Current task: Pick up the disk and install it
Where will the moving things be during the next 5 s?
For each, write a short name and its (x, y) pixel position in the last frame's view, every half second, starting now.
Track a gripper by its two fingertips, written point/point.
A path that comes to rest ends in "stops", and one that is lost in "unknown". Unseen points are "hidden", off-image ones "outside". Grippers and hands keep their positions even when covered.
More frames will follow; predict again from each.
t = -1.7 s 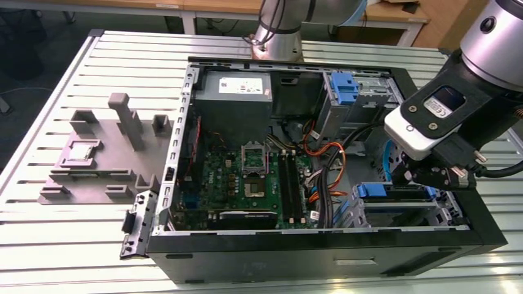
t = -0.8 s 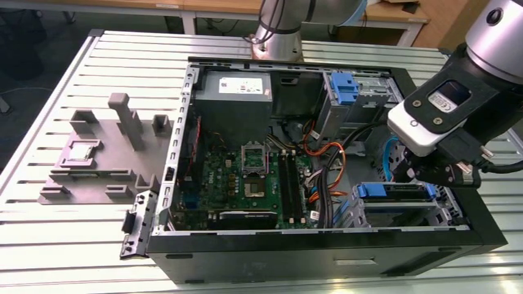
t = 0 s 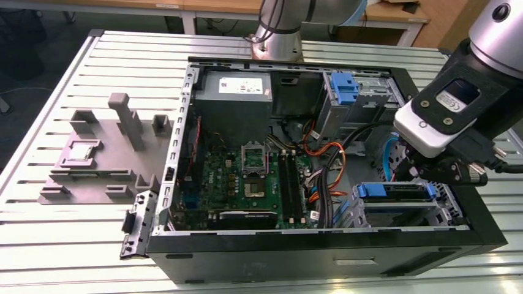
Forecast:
orange power cable with black connector: (395, 176) (398, 173) (401, 171) (404, 168) (405, 167) stops
black robot gripper: (395, 174)/(399, 179) (402, 173)/(405, 177) (408, 171)/(411, 176) (414, 170)/(418, 175) (416, 168)/(420, 173) (417, 167)/(421, 172) (418, 166)/(422, 171) (418, 165)/(422, 170) (419, 164)/(423, 168) (420, 160)/(424, 165) (422, 159)/(426, 164)

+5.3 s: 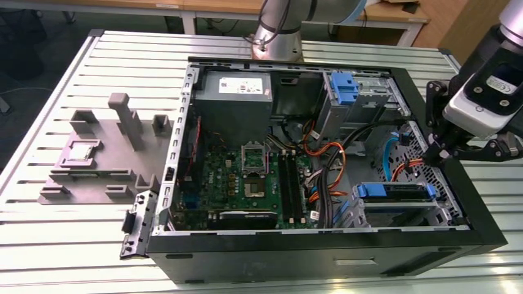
black robot gripper: (422, 158)/(427, 163) (426, 161)/(431, 165) (430, 163)/(435, 167) (434, 165)/(438, 169) (436, 165)/(441, 169) (436, 164)/(441, 167) (436, 163)/(441, 166) (436, 160)/(441, 163) stops

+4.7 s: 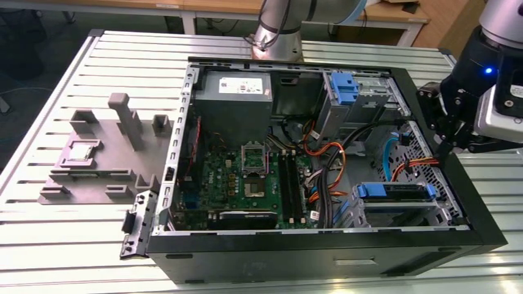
black robot gripper: (435, 156)/(440, 159) (435, 156)/(440, 159) (436, 157)/(441, 160) (437, 158)/(442, 161) (438, 159)/(443, 162) (438, 160)/(445, 163) (437, 159)/(447, 164) (436, 158)/(449, 164) stops

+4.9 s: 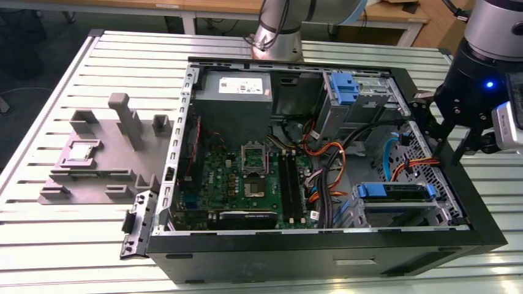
black robot gripper: (433, 158)/(451, 166) (432, 159)/(451, 166) (432, 159)/(450, 166) (435, 160)/(449, 165) (437, 160)/(448, 164) (439, 160)/(447, 163) (437, 161)/(444, 164) (436, 162)/(442, 165) (434, 163)/(440, 166) (433, 164)/(439, 168) (432, 166)/(438, 170)

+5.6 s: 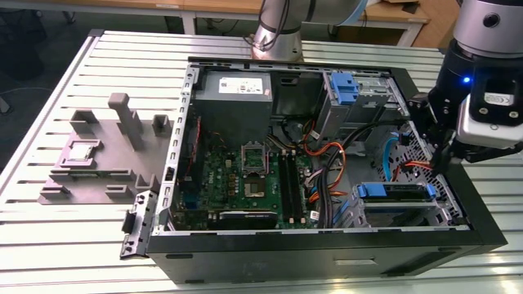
black robot gripper: (431, 168)/(436, 172) (429, 171)/(435, 175) (428, 173)/(434, 177) (427, 175)/(432, 179) (425, 177)/(430, 181) (423, 178)/(428, 182) (420, 179)/(425, 183) (418, 179)/(423, 183) (416, 178)/(420, 182) (414, 177)/(417, 181) (411, 176)/(414, 180)

